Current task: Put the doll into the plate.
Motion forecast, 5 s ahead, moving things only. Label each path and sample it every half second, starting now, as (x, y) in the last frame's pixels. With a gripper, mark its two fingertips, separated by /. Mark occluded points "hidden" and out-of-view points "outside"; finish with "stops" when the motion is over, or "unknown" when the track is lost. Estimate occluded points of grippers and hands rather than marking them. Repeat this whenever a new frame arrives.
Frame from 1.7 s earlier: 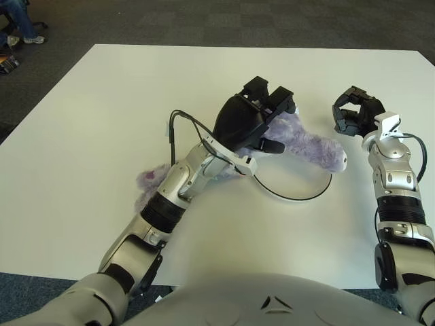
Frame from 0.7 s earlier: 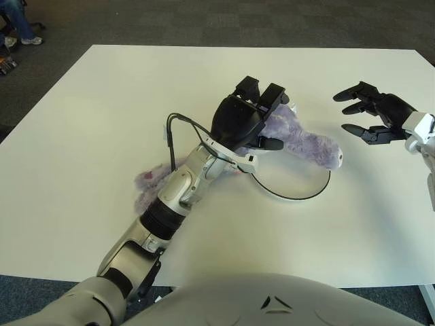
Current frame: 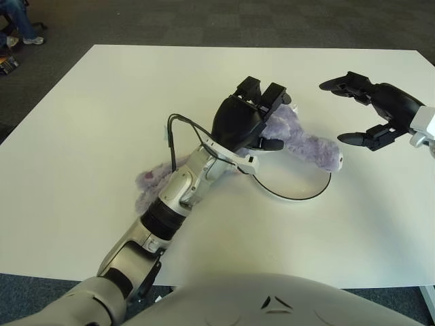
left gripper: (283, 145)/(290, 103) (282, 148)/(289, 111) (282, 151)/(289, 119) (283, 151)/(291, 121) (282, 150)/(291, 121) (278, 147)/(288, 119) (277, 146)/(286, 120) (278, 147)/(287, 122) (286, 154)/(295, 128) stops
right gripper: (337, 138)/(319, 86) (334, 141)/(305, 84) (332, 144)/(290, 82) (325, 146)/(282, 84) (313, 150)/(273, 93) (309, 144)/(274, 101) (302, 136)/(277, 105) (296, 131)/(281, 111) (291, 134)/(285, 121) (284, 134)/(283, 123) (282, 137)/(283, 124)

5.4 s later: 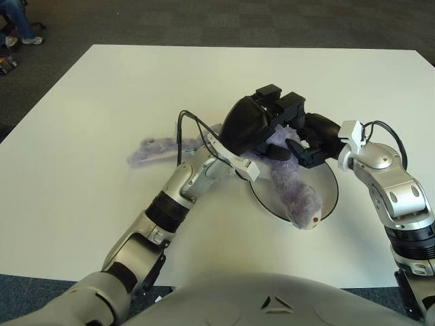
purple plush bunny: (249, 149) (250, 148) (253, 145) (257, 141) (260, 139) stops
left gripper: (290, 156)/(299, 127) (290, 152)/(298, 124) (290, 148)/(296, 117) (289, 144)/(294, 107) (291, 144)/(299, 90) (291, 142)/(300, 80) (292, 142)/(301, 82) (289, 143)/(299, 84) (270, 143)/(282, 82) (251, 142)/(266, 80) (236, 143)/(252, 77)
right gripper: (285, 141)/(286, 124) (286, 140)/(286, 123) (289, 134)/(284, 118) (293, 126)/(282, 112) (299, 126)/(301, 113) (306, 121)/(304, 108) (315, 118)/(313, 104) (317, 120)/(317, 105) (315, 120)/(317, 107) (313, 121)/(317, 108) (312, 121)/(316, 109)

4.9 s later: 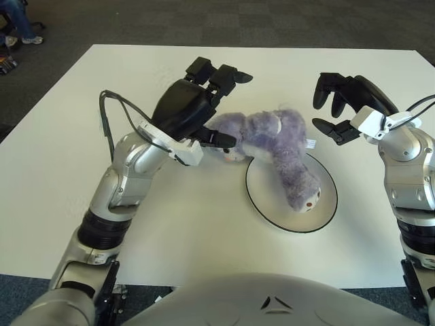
left gripper: (236, 142)/(252, 78) (237, 145)/(254, 73) (243, 148)/(258, 74) (251, 150)/(263, 76) (254, 151)/(266, 80) (252, 153)/(265, 85) (247, 157)/(265, 95) (244, 159)/(264, 104) (245, 158)/(262, 112) (246, 156)/(259, 116) (247, 153)/(257, 118)
right gripper: (312, 121)/(317, 109) (311, 122)/(315, 111) (311, 125)/(315, 113) (312, 133)/(316, 123) (320, 144)/(323, 130) (329, 150)/(332, 131) (328, 150)/(333, 125) (327, 150)/(334, 122) (328, 150)/(335, 121) stops

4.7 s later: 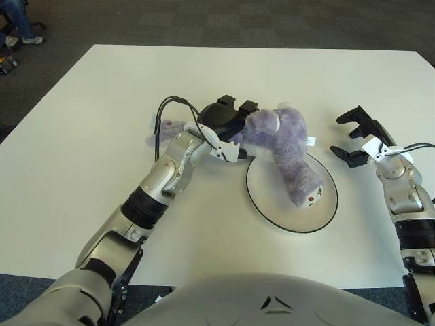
purple plush bunny: (263, 140) (263, 140) (262, 141) (262, 141) (264, 140) (267, 138) (271, 137) (278, 137) (285, 140) (291, 149) (296, 158)
left gripper: (247, 155)/(258, 117) (247, 151)/(256, 119) (246, 149)/(255, 119) (245, 148)/(255, 118) (245, 146)/(255, 116) (247, 144)/(257, 113) (250, 141)/(260, 109) (255, 140)/(265, 108) (260, 143)/(270, 109) (264, 149)/(277, 115) (269, 155)/(285, 121)
right gripper: (330, 147)/(336, 121) (330, 147)/(336, 122) (331, 146)/(338, 122) (332, 146)/(338, 122) (332, 146)/(338, 122) (331, 147)/(337, 123) (329, 147)/(336, 122) (329, 146)/(336, 122) (331, 146)/(337, 120) (337, 145)/(340, 118) (340, 145)/(343, 117)

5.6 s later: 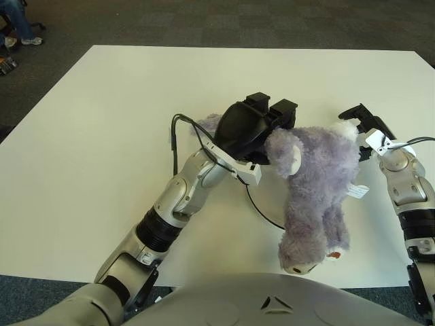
purple plush bunny: (299, 166) (301, 169) (305, 168) (308, 166) (309, 164) (310, 164) (313, 166) (317, 172) (321, 178) stops
left gripper: (273, 160)/(292, 128) (276, 164)/(296, 132) (279, 164)/(297, 133) (280, 163)/(298, 132) (281, 162)/(299, 131) (282, 161)/(300, 130) (285, 164)/(302, 132) (289, 173)/(306, 135) (293, 185)/(312, 139) (293, 186)/(317, 131) (290, 182)/(315, 118)

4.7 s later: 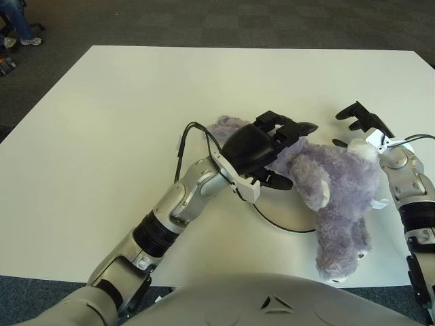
left gripper: (292, 185)/(317, 127) (288, 179)/(313, 111) (263, 143)/(273, 73) (235, 106)/(235, 61) (219, 102)/(215, 72) (203, 99)/(196, 83) (195, 99)/(189, 89) (189, 100)/(185, 94) stops
right gripper: (332, 141)/(336, 117) (330, 145)/(338, 120) (329, 144)/(337, 118) (330, 142)/(338, 116) (333, 136)/(343, 116) (337, 130)/(348, 116) (342, 125)/(349, 116) (347, 121)/(350, 117) stops

